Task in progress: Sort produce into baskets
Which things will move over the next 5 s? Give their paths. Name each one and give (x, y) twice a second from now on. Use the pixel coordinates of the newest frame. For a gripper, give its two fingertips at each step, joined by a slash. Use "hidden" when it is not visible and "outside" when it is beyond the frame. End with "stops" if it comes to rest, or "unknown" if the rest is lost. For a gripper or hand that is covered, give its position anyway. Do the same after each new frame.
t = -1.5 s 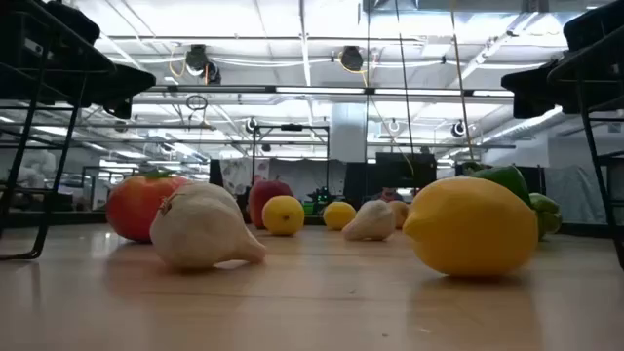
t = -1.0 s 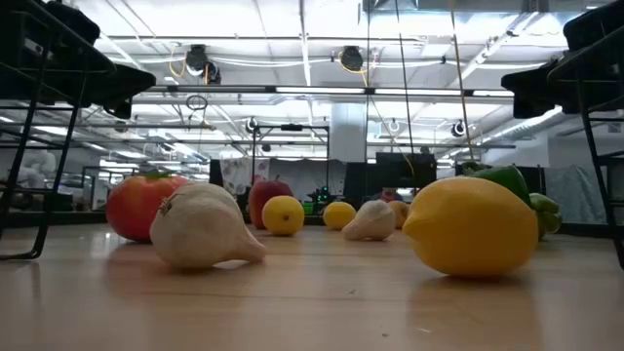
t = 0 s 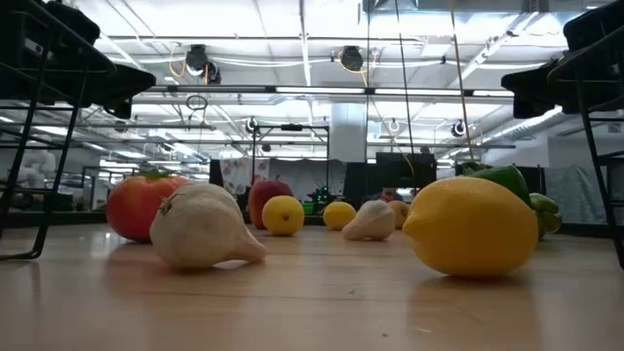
robot's left gripper: (154, 82)/(151, 81) (154, 82)/(151, 81) (154, 82)/(151, 81) (154, 82)/(151, 81) (154, 82)/(151, 81) (154, 82)/(151, 81) (154, 82)/(151, 81) (154, 82)/(151, 80) (154, 80)/(152, 78) (156, 80)/(154, 79) (164, 54)/(164, 52)

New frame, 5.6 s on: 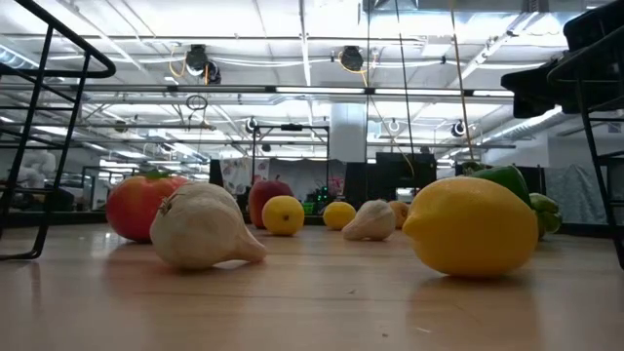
robot's left gripper: outside (265, 29)/(265, 27) (265, 33)/(266, 31) (266, 36)/(266, 34) (269, 16)/(269, 13) (252, 9)/(251, 6) (225, 28)/(223, 24) (230, 38)/(229, 34) (197, 78)/(196, 76) (144, 115)/(143, 114) (120, 151)/(119, 150)
robot's right gripper: (503, 80)/(503, 80) (513, 56)/(513, 56) outside (398, 21)/(398, 21) (361, 50)/(361, 50) (369, 72)/(369, 72) (344, 55)/(344, 55) (329, 79)/(329, 79) (306, 61)/(306, 61) (197, 118)/(198, 116) (160, 145)/(163, 129)

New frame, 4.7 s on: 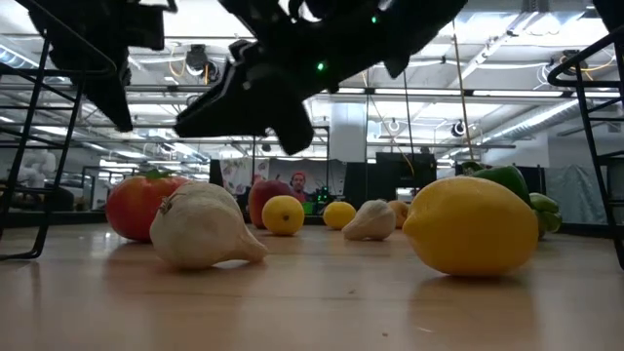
red tomato: (150, 208) (150, 208) (150, 208) (151, 208) (154, 208) (158, 209) (159, 209) (165, 206) (182, 174) (217, 125) (267, 64)
robot's left gripper: (131, 132)/(130, 131) (119, 160)/(119, 160) (135, 162)/(134, 162) (129, 186)/(128, 186) (133, 189)/(132, 189) (145, 184)/(144, 185) (148, 183)/(147, 184) (155, 185)/(154, 186) (161, 155)/(160, 156) (158, 156)/(157, 157) (164, 148)/(163, 149)
robot's right gripper: (175, 132)/(177, 123) (154, 155)/(156, 137) (157, 158)/(160, 142) (152, 159)/(155, 144) (150, 170)/(155, 155) (159, 172)/(162, 161) (161, 170)/(162, 166) (161, 169)/(161, 169) (177, 151)/(177, 151) (213, 80)/(213, 80) outside

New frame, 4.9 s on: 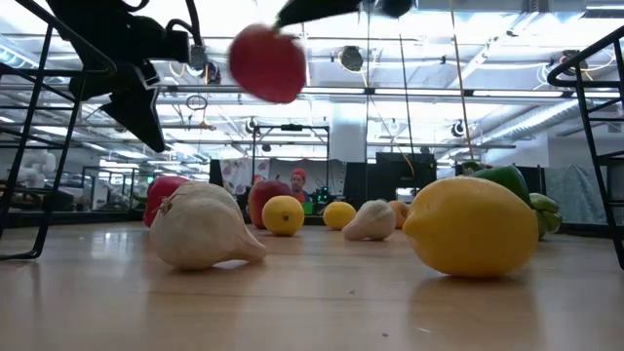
robot's left gripper: (164, 150)/(163, 151) (166, 147)/(165, 148) (181, 143)/(182, 144) (193, 138)/(193, 138) (192, 138)/(193, 139) (190, 140)/(191, 140) (189, 141)/(189, 142) (267, 60)/(267, 57) (253, 31)/(254, 28) (280, 90)/(284, 84) (334, 163)/(345, 158)
robot's right gripper: (281, 17)/(281, 17) outside outside outside outside outside outside outside outside outside outside

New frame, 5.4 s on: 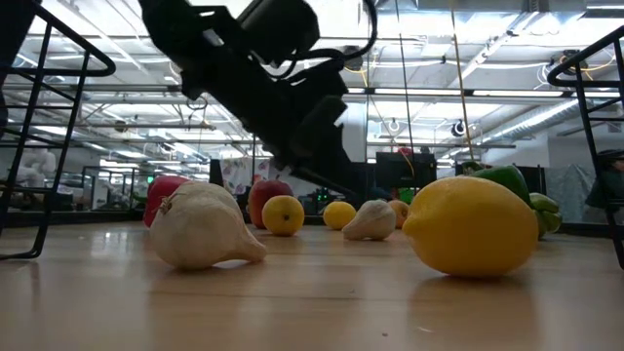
white garlic bulb: (371, 221) (371, 221) (373, 221) (377, 221) hidden hidden hidden hidden (6, 41) hidden hidden
robot's left gripper: (353, 191)/(365, 190) (346, 227)/(357, 231) (350, 235)/(355, 238) (354, 234)/(356, 236) (360, 157)/(363, 157) outside outside outside outside outside outside
robot's right gripper: outside outside outside outside outside outside outside outside/(459, 3) outside outside outside

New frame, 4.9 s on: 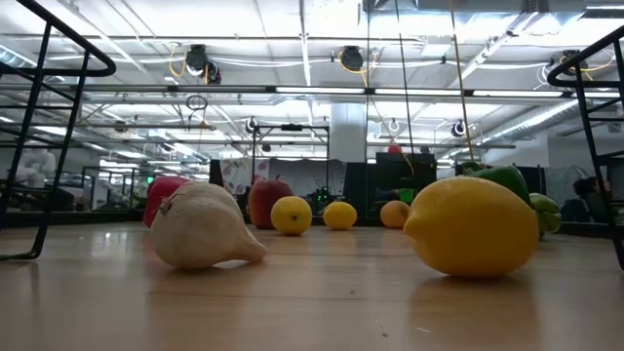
robot's left gripper: outside (203, 9)/outside (180, 81)/(188, 81) (134, 119)/(135, 122) (124, 155)/(123, 158) (132, 184)/(132, 191) (139, 199)/(139, 206) (149, 200)/(149, 204) (149, 202)/(149, 202) (148, 191)/(148, 191) (146, 182)/(146, 183)
robot's right gripper: outside (413, 10)/(408, 14) (413, 112)/(400, 101) (411, 46)/(400, 44) (441, 14)/(421, 23) (442, 7)/(422, 17) outside/(412, 8) outside/(407, 1) stops

